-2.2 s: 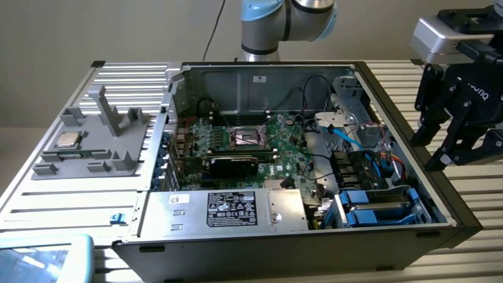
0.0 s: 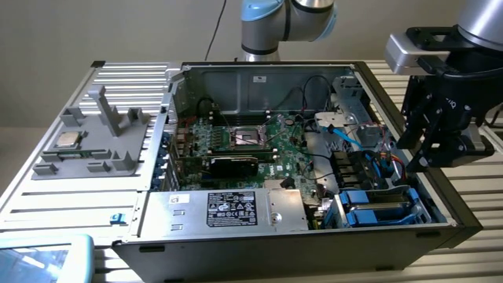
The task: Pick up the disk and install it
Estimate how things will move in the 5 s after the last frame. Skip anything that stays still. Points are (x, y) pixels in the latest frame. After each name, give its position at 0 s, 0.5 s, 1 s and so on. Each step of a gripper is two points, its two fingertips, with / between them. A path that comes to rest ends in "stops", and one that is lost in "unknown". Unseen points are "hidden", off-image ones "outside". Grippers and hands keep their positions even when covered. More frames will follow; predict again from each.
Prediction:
gripper: (405, 147)/(415, 168) (400, 145)/(411, 170) (394, 148)/(404, 172) (392, 148)/(401, 172) (391, 147)/(400, 171) (391, 146)/(399, 170) (388, 146)/(396, 170) (387, 148)/(394, 172) (386, 149)/(391, 173) (384, 149)/(388, 172) (383, 149)/(387, 172)

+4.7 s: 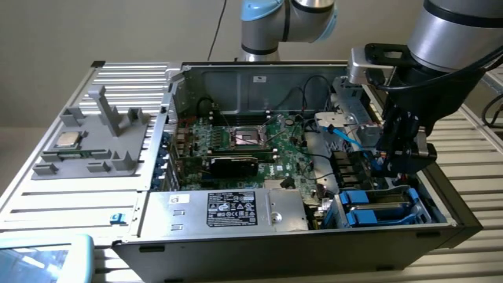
gripper: (383, 150)/(387, 173) (384, 149)/(386, 172) (384, 149)/(385, 172) (383, 153)/(384, 168) (383, 153)/(383, 167) (377, 148)/(377, 160) (374, 146)/(374, 158) (375, 148)/(376, 161) (378, 152)/(379, 164) stops

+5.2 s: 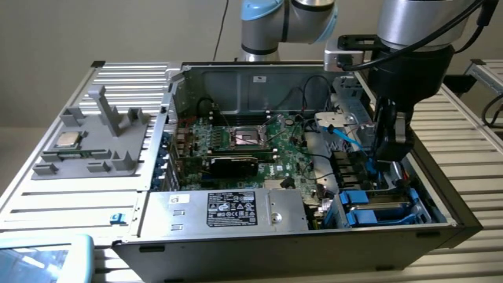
gripper: (378, 155)/(380, 167) (379, 157)/(381, 169) (380, 158)/(381, 171) (380, 160)/(381, 173) (380, 162)/(381, 175) (377, 163)/(378, 175) stops

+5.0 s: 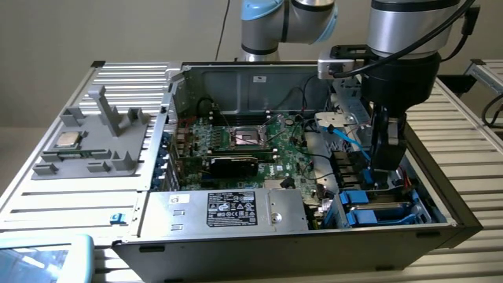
gripper: (377, 158)/(378, 177) (382, 152)/(384, 172) (390, 142)/(392, 162) (397, 132)/(401, 152) (398, 132)/(401, 152) (398, 132)/(401, 152) (398, 132)/(401, 152) (400, 134)/(403, 155) (399, 135)/(401, 157) (400, 140)/(402, 162) (402, 149)/(405, 173)

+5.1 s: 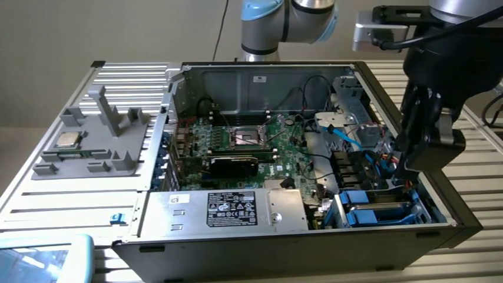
gripper: (402, 150)/(405, 175) (403, 156)/(405, 181) (402, 156)/(404, 183) (403, 155)/(407, 182) (402, 155)/(408, 182) (402, 154)/(410, 181) (403, 152)/(411, 179) (404, 155)/(413, 183) (408, 164)/(414, 186) (407, 164)/(413, 187) (403, 166)/(411, 189)

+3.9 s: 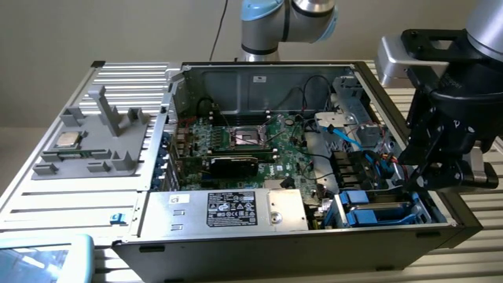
gripper: (407, 163)/(414, 185) (408, 164)/(414, 187) (404, 165)/(411, 188) (399, 168)/(408, 190) (398, 168)/(408, 191) (400, 169)/(411, 192) (403, 173)/(414, 196) (402, 175)/(412, 197) (398, 176)/(410, 198) stops

